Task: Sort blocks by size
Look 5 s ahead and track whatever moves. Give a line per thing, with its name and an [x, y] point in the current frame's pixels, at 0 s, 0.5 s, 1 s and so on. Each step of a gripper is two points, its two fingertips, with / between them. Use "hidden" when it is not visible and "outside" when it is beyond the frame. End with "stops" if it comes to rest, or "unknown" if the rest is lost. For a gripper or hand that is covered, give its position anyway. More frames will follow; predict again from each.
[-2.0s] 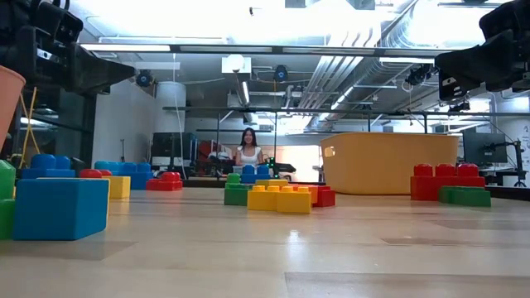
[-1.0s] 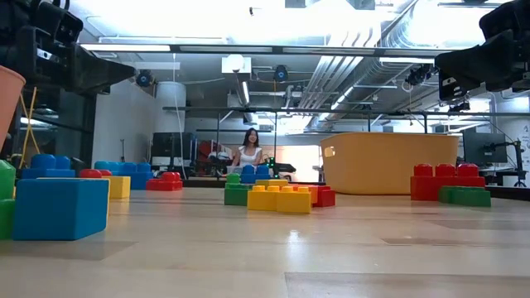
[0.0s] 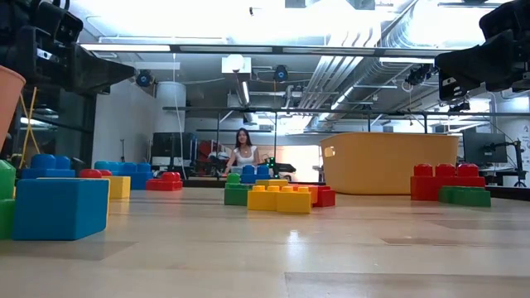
robot's right gripper: [437, 63]/[437, 63] [437, 63]/[437, 63] [437, 63]/[437, 63] [437, 63]/[437, 63] [437, 63]/[437, 63] [437, 63]/[437, 63] [437, 63]/[437, 63] [437, 63]/[437, 63] [437, 63]/[437, 63] outside [446, 90]/[444, 99]

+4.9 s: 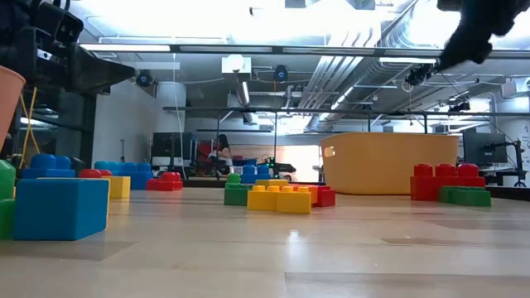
large red three-stud block: [447, 184] [447, 184] [449, 184] [450, 181] [402, 101] hidden hidden hidden hidden hidden hidden
robot's right gripper: [442, 67]/[440, 78] [432, 162]/[436, 160] [428, 174]/[428, 167] [439, 196]/[434, 189] [363, 71]/[365, 74] [371, 86]/[379, 84] [359, 38]/[375, 60] outside outside outside outside

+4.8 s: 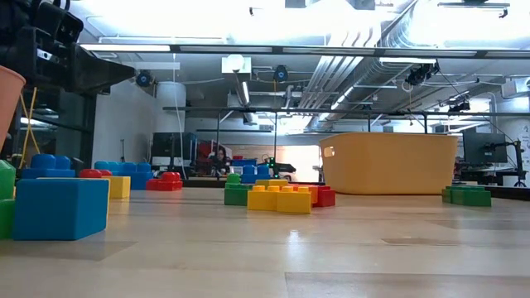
robot's right gripper: outside outside outside outside [416, 70]/[428, 78] [373, 93]/[387, 98] [358, 61]/[372, 81] outside outside outside outside

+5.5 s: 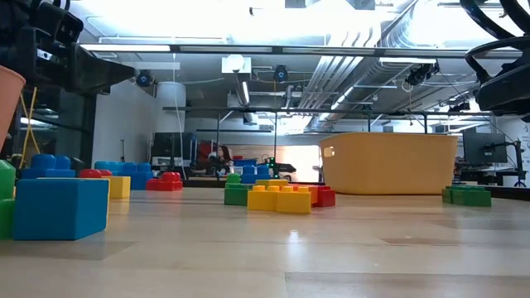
robot's right gripper: outside outside [371, 85]/[383, 89] [355, 99]/[370, 103] [367, 76]/[382, 90] outside outside outside [463, 169]/[484, 173] [364, 103]/[375, 106] [354, 109]/[374, 114]

